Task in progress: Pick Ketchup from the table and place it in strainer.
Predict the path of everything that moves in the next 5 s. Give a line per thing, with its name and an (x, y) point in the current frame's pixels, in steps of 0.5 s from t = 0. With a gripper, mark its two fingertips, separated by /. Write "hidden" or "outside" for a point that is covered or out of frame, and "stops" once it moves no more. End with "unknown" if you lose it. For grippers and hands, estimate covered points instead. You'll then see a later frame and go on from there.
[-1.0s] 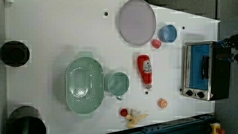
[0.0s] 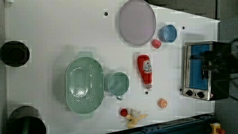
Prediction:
red ketchup bottle: (145, 70) (145, 70) (145, 70) (145, 69) (147, 68) (161, 67) (176, 66) (148, 73) (121, 80) (100, 84) (89, 85)
black two-finger gripper: (190, 57)/(203, 67) (160, 69)/(173, 69) (149, 66)/(161, 67) (145, 69)/(154, 69) (143, 70)/(151, 71) (157, 69)/(164, 70) (170, 68)/(178, 70) (142, 75)/(150, 76) (113, 82)/(122, 82) (92, 85)/(102, 85) (84, 84)/(99, 85)

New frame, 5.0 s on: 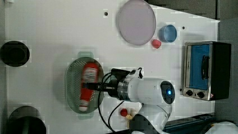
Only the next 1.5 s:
black two-finger gripper: (83, 85)/(98, 85) (95, 75)/(109, 78) (146, 57)/(160, 67) (203, 59)/(214, 68)

